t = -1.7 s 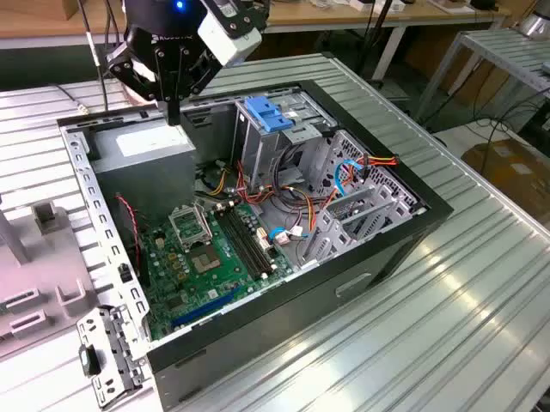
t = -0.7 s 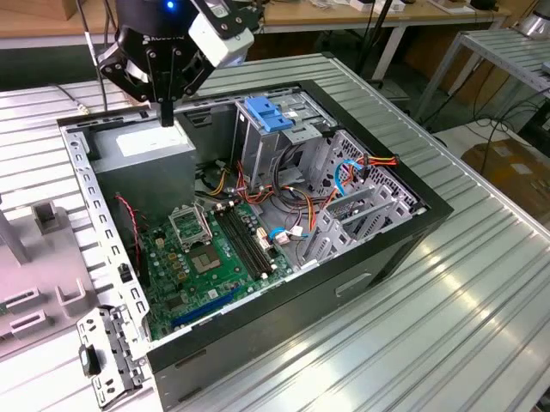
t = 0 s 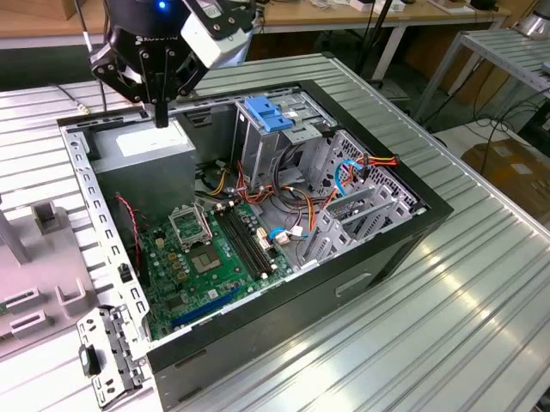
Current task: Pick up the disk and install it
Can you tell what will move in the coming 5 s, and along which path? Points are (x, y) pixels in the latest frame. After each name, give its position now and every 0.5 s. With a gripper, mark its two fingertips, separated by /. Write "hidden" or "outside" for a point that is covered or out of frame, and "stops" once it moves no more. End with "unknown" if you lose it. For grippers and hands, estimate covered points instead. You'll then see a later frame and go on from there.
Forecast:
gripper: (171, 131)/(171, 131) (168, 131)/(167, 131) (164, 132)/(164, 132) (162, 133)/(161, 133) (159, 134)/(159, 134) (156, 134)/(156, 134) (154, 135)/(154, 135) stops

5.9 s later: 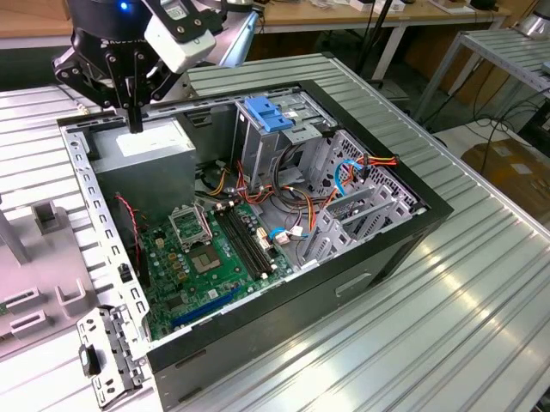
gripper: (148, 137)/(147, 137) (146, 137)/(145, 137) (143, 138)/(143, 138) (141, 138)/(140, 139) (138, 139)/(137, 139) (136, 140)/(135, 140) (133, 140)/(133, 141) (130, 141)/(129, 141) (127, 142)/(126, 142) (123, 143)/(122, 143) (120, 144)/(120, 144)

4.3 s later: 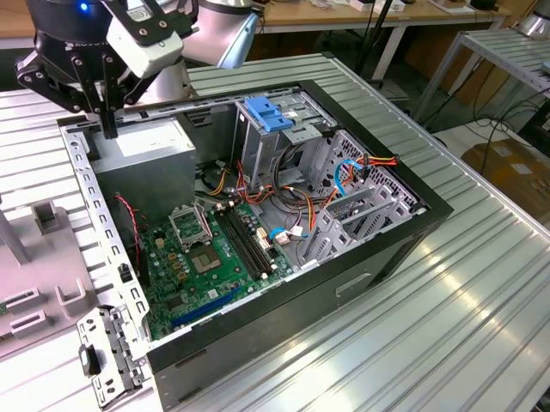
gripper: (124, 143)/(124, 143) (121, 143)/(121, 144) (118, 144)/(118, 144) (115, 145)/(115, 145) (110, 146)/(109, 147) (104, 148)/(103, 148) (100, 149)/(99, 149) (96, 150)/(95, 150) (92, 151)/(91, 152) (88, 152)/(88, 152) (84, 153)/(84, 154)

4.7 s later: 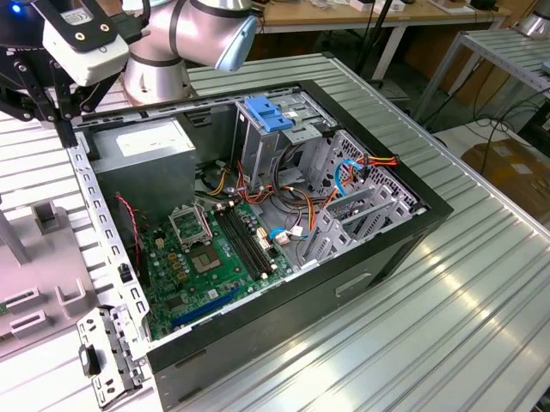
gripper: (87, 153)/(87, 153) (83, 154)/(82, 154) (79, 155)/(78, 155) (74, 156)/(74, 156) (69, 158)/(68, 158) (64, 159)/(64, 159) (58, 160)/(58, 160) (53, 162)/(53, 162) (46, 164)/(45, 164) (41, 165)/(41, 165) (37, 166)/(36, 166)

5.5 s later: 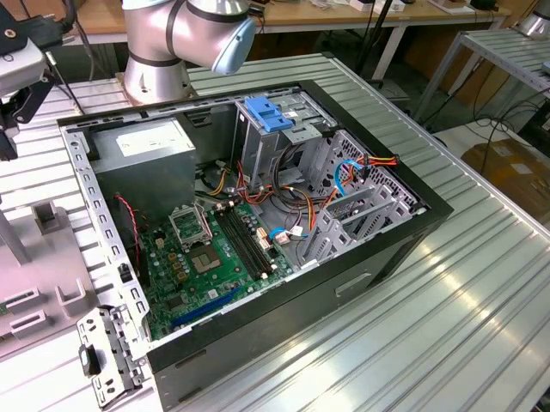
gripper: (33, 167)/(32, 167) (26, 169)/(26, 169) (21, 171)/(20, 171) (16, 172)/(15, 172) (12, 173)/(11, 173) (7, 175)/(6, 175) (2, 176)/(1, 176) outside outside outside outside

